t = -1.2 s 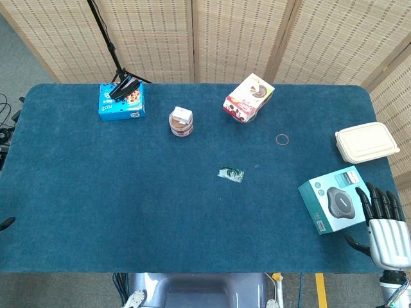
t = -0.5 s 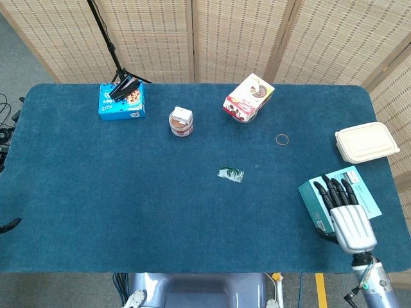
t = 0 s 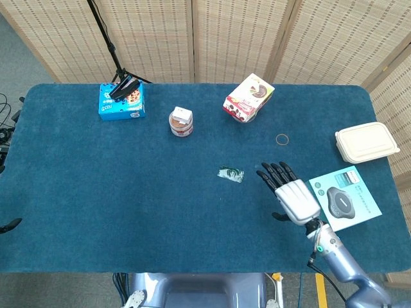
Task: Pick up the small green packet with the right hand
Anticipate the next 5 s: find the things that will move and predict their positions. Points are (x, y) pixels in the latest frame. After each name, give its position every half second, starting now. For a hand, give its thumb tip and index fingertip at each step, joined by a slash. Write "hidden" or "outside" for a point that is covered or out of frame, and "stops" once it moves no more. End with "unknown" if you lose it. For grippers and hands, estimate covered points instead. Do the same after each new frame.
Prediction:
right robot hand: (272, 214)/(257, 171) (249, 200)/(232, 164) (239, 191)/(223, 158) (236, 188)/(220, 157) (239, 184)/(222, 155) (240, 183)/(224, 155) (238, 180)/(224, 151) (237, 177)/(226, 148) (238, 178)/(227, 155) (237, 177)/(229, 159) (236, 176)/(229, 161)

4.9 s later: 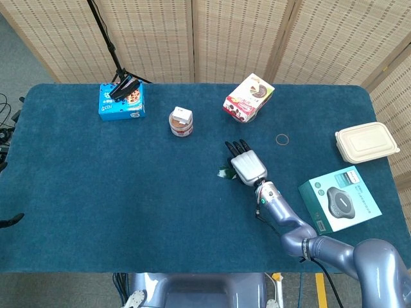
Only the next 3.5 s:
small green packet: (231, 174) (231, 174) (231, 174) (230, 174) (228, 172) (223, 169) hidden (266, 151)
right robot hand: (236, 176)/(229, 161) (236, 176)/(229, 163) (234, 175)/(229, 165) (233, 175)/(229, 165) (228, 173)/(224, 164) (217, 168)/(211, 157) (209, 160)/(200, 147) (258, 148)/(249, 104)

